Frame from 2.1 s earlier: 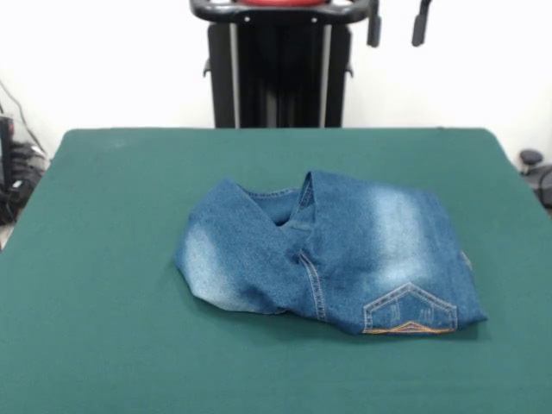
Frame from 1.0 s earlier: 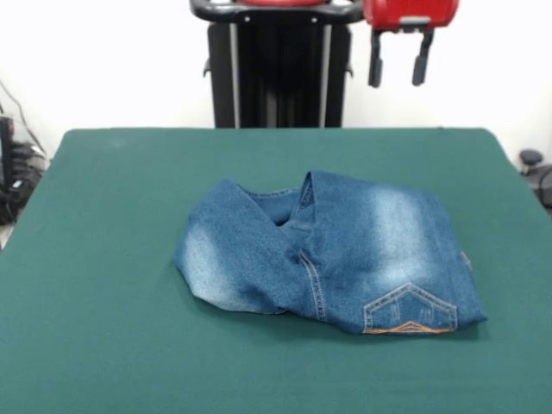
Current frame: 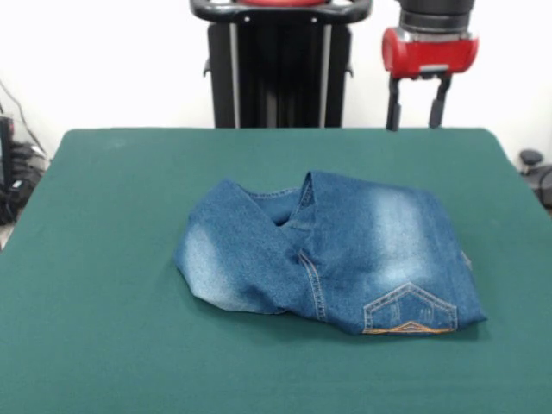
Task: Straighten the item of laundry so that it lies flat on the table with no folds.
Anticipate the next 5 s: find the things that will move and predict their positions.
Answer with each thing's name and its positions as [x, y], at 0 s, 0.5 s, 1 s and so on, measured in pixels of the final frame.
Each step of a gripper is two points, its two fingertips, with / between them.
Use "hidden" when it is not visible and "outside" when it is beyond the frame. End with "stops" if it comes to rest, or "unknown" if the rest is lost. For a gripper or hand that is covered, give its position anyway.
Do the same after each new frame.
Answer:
gripper: [429, 125]/[398, 127] [436, 150]/[405, 152] [444, 175]/[412, 177] [450, 202]/[418, 204] [451, 222]/[417, 224] [458, 234]/[423, 235] [466, 231]/[432, 232] [476, 228]/[442, 229] [464, 238]/[432, 239] [452, 253]/[420, 254] [451, 258]/[419, 258]

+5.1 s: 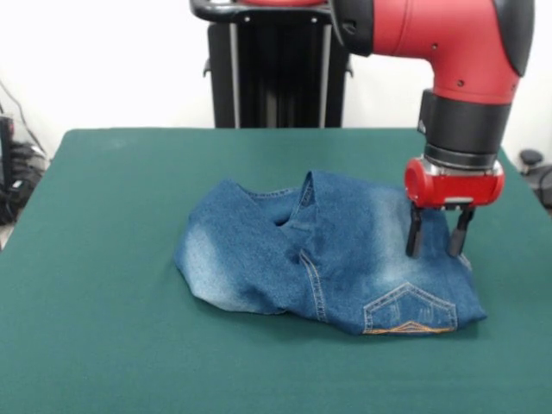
gripper: [452, 256]/[420, 256] [465, 240]/[434, 240] [469, 238]/[438, 237] [453, 249]/[423, 248] [447, 265]/[417, 263] [447, 266]/[417, 264] [439, 268]/[421, 266] [430, 268]/[430, 268] stops

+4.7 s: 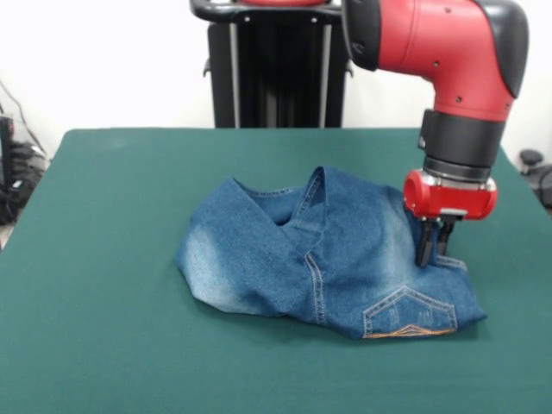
gripper: [430, 268]/[430, 268] [430, 268]/[430, 268] [430, 268]/[430, 268] [430, 268]/[430, 268] [430, 268]/[430, 268] [430, 268]/[430, 268] [430, 268]/[430, 268] [430, 268]/[430, 268] [430, 268]/[430, 268] [430, 267]/[430, 267] [436, 252]/[435, 252]

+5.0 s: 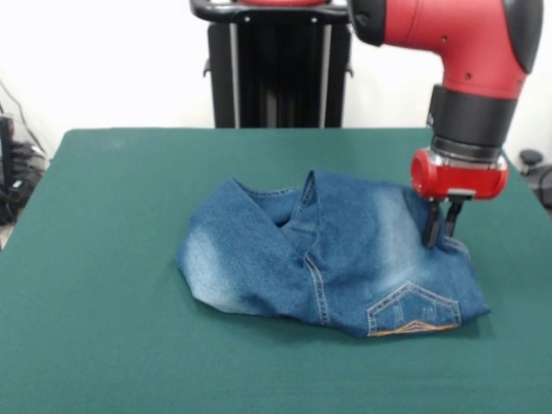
blue denim jeans: [334, 255] [338, 253] [340, 249] [340, 246] [339, 244] [338, 242] [337, 243] [337, 243] [342, 230] [350, 209] [358, 186]
gripper: [436, 252]/[435, 252] [442, 224]/[442, 224] [445, 203]/[445, 203] [438, 199]/[438, 199] [435, 197]/[434, 197] [433, 196]/[432, 196] [432, 196]/[432, 196] [432, 197]/[432, 197] [433, 177]/[433, 177] [429, 131]/[429, 131] [431, 101]/[431, 101]

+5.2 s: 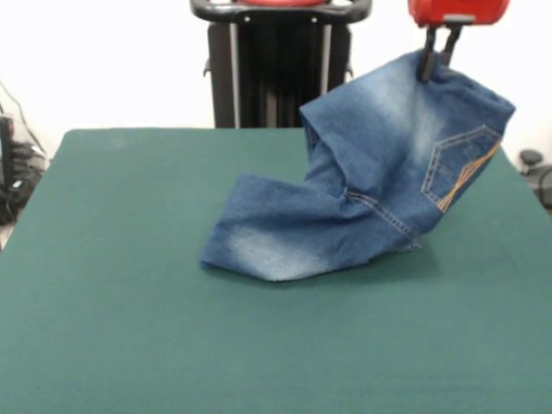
blue denim jeans: [362, 176] [364, 149] [369, 108] [350, 88] [331, 77] [303, 86] [288, 119] [292, 138] [297, 140] [325, 155] [354, 175]
gripper: [433, 84]/[432, 84] [420, 41]/[420, 41] outside outside outside outside outside [314, 21]/[314, 21] [320, 14]/[320, 14] [363, 35]/[363, 35] [415, 53]/[415, 53]

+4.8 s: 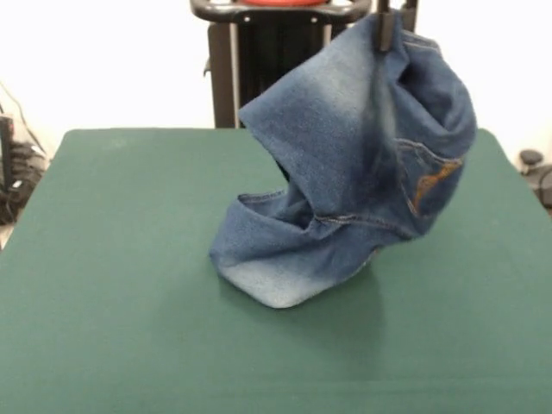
blue denim jeans: [350, 169] [362, 192] [357, 246] [371, 283] stops
gripper: [393, 47]/[393, 47] [418, 53]/[418, 53] [419, 42]/[399, 44] outside outside outside [445, 15]/[393, 18] [426, 42]/[376, 43] [417, 49]/[367, 48] [426, 59]/[377, 57] [433, 94]/[387, 91]

